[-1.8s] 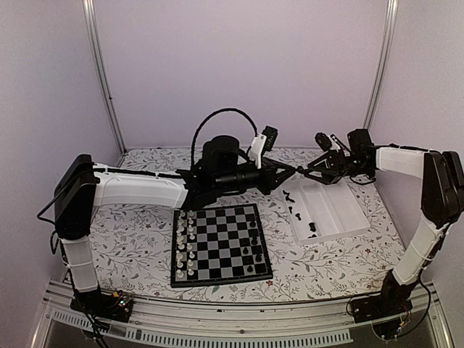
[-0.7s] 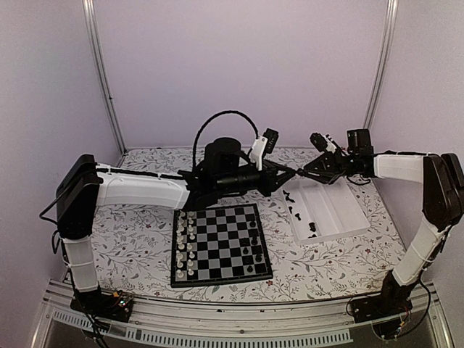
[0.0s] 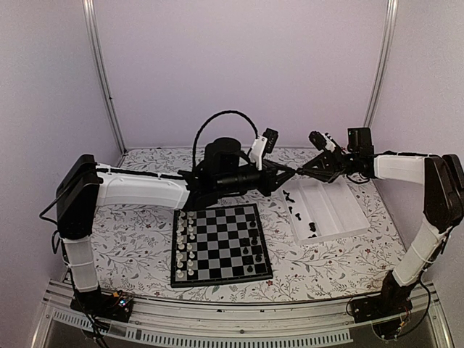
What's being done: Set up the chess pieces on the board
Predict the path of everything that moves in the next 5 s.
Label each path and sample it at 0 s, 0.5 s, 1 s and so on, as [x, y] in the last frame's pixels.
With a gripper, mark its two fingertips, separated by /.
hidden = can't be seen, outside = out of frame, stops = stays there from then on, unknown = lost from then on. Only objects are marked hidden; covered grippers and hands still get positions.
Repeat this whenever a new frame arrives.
black pawn: [302, 171] [302, 169] [268, 167] [245, 204] [242, 222] [243, 226] [243, 230] stops
black chess piece: [298, 171] [288, 173] [222, 158] [189, 152] [184, 157] [185, 159] [186, 161] [196, 169] [219, 211] [226, 232] [225, 235]
robot's left gripper: [290, 170]/[292, 171] [280, 172]/[282, 173] [214, 159]/[216, 160] [180, 154]/[183, 154] [178, 158]/[180, 159] [178, 158]/[180, 159] [179, 162]/[182, 162] [192, 166]/[195, 167] [223, 211]/[225, 212] [225, 229]/[230, 232] [219, 215]/[229, 222]
robot's right gripper: [305, 168]/[303, 171] [304, 165]/[303, 166] [267, 166]/[267, 165] [240, 214]/[240, 213] [239, 227]/[239, 225] [241, 231]/[241, 230] [241, 235]/[242, 229] [247, 214]/[249, 207] [296, 176]/[300, 170] [296, 183]/[301, 177] [290, 188]/[293, 181]

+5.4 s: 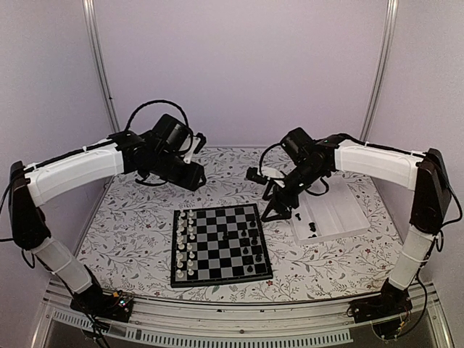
black chess piece: [225, 235] [225, 235] [225, 235] [225, 235] [225, 235] [225, 231] [244, 211] [251, 221] [254, 227] [254, 231] [254, 232]
robot's left gripper: [194, 179]/[206, 184] [173, 173]/[188, 175] [164, 171]/[179, 173] [166, 173]/[180, 174] [167, 175]/[181, 176] [168, 174]/[182, 176] [171, 177]/[184, 179] stops
robot's right gripper: [262, 221]/[264, 200] [230, 188]/[237, 166] [227, 237]/[227, 223] [228, 239]/[229, 230] [226, 236]/[226, 229] [225, 232]/[225, 229] [245, 209]/[246, 207] [251, 219]/[252, 217] [254, 228]/[255, 226] stops

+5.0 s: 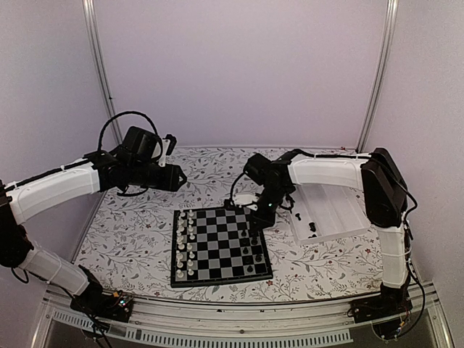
black chess piece: [289, 199] [289, 199] [289, 199] [289, 199] [289, 199] [290, 201] [292, 203] [294, 205] [299, 207] [294, 186] [287, 169]
robot's left gripper: [172, 178]/[185, 180] [174, 179]/[187, 181] [188, 173]/[200, 174] [222, 170]/[233, 173] [230, 168]/[242, 171] [229, 170]/[240, 173] [227, 175]/[238, 178] [226, 176]/[238, 179] [227, 176]/[239, 179] [254, 173]/[266, 181] [274, 170]/[289, 181]
robot's right gripper: [252, 231]/[253, 227] [250, 224]/[251, 218] [282, 190]/[284, 184] [316, 212]/[319, 208] [304, 208]/[307, 204] [291, 199]/[294, 194] [288, 205]/[291, 202] [293, 209]/[296, 204] [296, 209]/[298, 206] [292, 176]/[295, 174] [281, 162]/[282, 163]

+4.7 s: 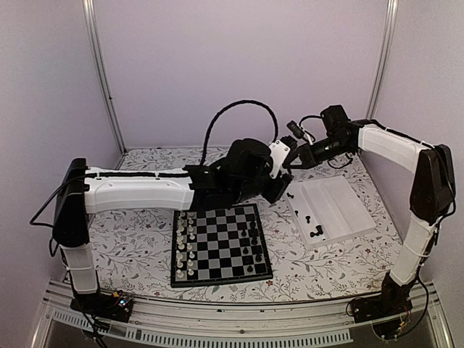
black chess piece: [289, 170] [287, 168] [284, 167] [280, 167] [272, 179] [270, 194] [269, 200] [266, 198] [265, 181] stops
robot's left gripper: [276, 166]/[290, 177] [275, 164]/[291, 172] [279, 165]/[286, 167] [276, 172]/[278, 174] [266, 187]/[267, 188] [267, 201]/[268, 202] [266, 206]/[268, 207] [249, 203]/[255, 210] [248, 171]/[255, 181] [262, 175]/[267, 183] [268, 176]/[270, 178]
robot's right gripper: [284, 166]/[286, 166] [280, 160]/[281, 161] [280, 161]/[281, 162] [286, 151]/[288, 151] [294, 181]/[292, 171] [278, 203]/[274, 191] [272, 206]/[270, 198] [272, 201]/[271, 195] [271, 188]/[270, 183] [269, 187]/[268, 182] [272, 189]/[271, 181]

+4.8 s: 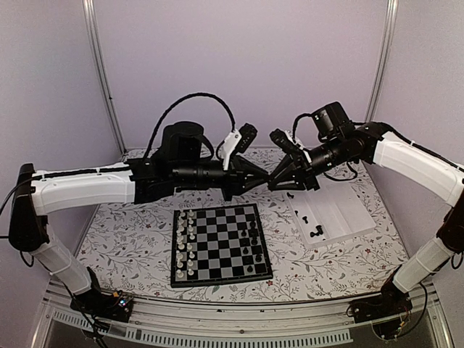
black chess piece: [268, 179] [265, 181] [259, 208] [252, 235] [254, 246] [256, 249] stops
black pawn: [314, 234] [314, 234] [314, 234] [314, 234] [314, 234] [314, 234] [314, 234] [314, 234] [314, 234] [313, 234] [306, 227]
robot's left gripper: [267, 175]/[269, 178] [263, 176]/[265, 178] [257, 203]/[258, 205] [261, 234]/[263, 237] [264, 241]/[265, 245] [261, 245]/[262, 249] [260, 244]/[261, 250] [270, 217]/[273, 225] [280, 202]/[285, 210] [274, 201]/[279, 209] [271, 201]/[276, 209]
robot's right gripper: [269, 187]/[268, 182] [299, 195]/[300, 186] [310, 215]/[312, 206] [309, 215]/[311, 206] [309, 215]/[311, 206] [308, 216]/[310, 207] [308, 217]/[310, 207] [317, 210]/[320, 201] [316, 226]/[317, 219] [314, 238]/[314, 231] [310, 235]/[310, 231]

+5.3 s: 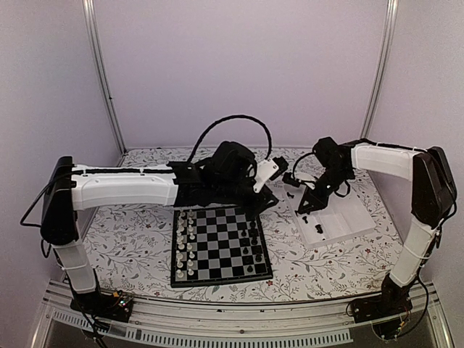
black pawn: [299, 212] [293, 180] [292, 168] [293, 170] [284, 183] [275, 197] [266, 211] [270, 212] hidden hidden [275, 210]
robot's left gripper: [270, 194]/[276, 202] [280, 168]/[291, 174] [288, 172]/[297, 177] [294, 171]/[301, 175] [297, 171]/[298, 172] [278, 193]/[279, 194] [267, 221]/[267, 221] [272, 221]/[272, 222] [273, 224]/[274, 225] [271, 230]/[272, 231] [246, 219]/[250, 224]
robot's right gripper: [300, 211]/[301, 209] [289, 174]/[290, 174] [289, 162]/[288, 162] [290, 164]/[289, 164] [292, 163]/[290, 164] [308, 158]/[311, 139] [292, 195]/[288, 181] [284, 215]/[277, 199] [277, 224]/[271, 212] [273, 224]/[270, 219] [280, 213]/[278, 208]

